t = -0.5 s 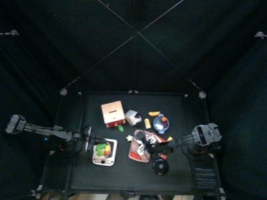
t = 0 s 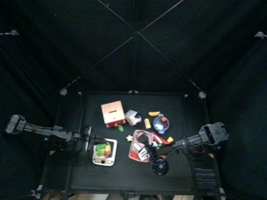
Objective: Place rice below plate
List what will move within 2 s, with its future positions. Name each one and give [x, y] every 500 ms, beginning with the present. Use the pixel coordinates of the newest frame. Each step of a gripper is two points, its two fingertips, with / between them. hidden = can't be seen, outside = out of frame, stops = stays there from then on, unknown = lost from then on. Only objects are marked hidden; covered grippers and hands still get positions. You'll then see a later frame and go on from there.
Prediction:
robot's right gripper: [139, 154]/[142, 151] [143, 176]/[146, 173] [145, 173]/[148, 171] [145, 171]/[150, 167] [146, 169]/[152, 165]

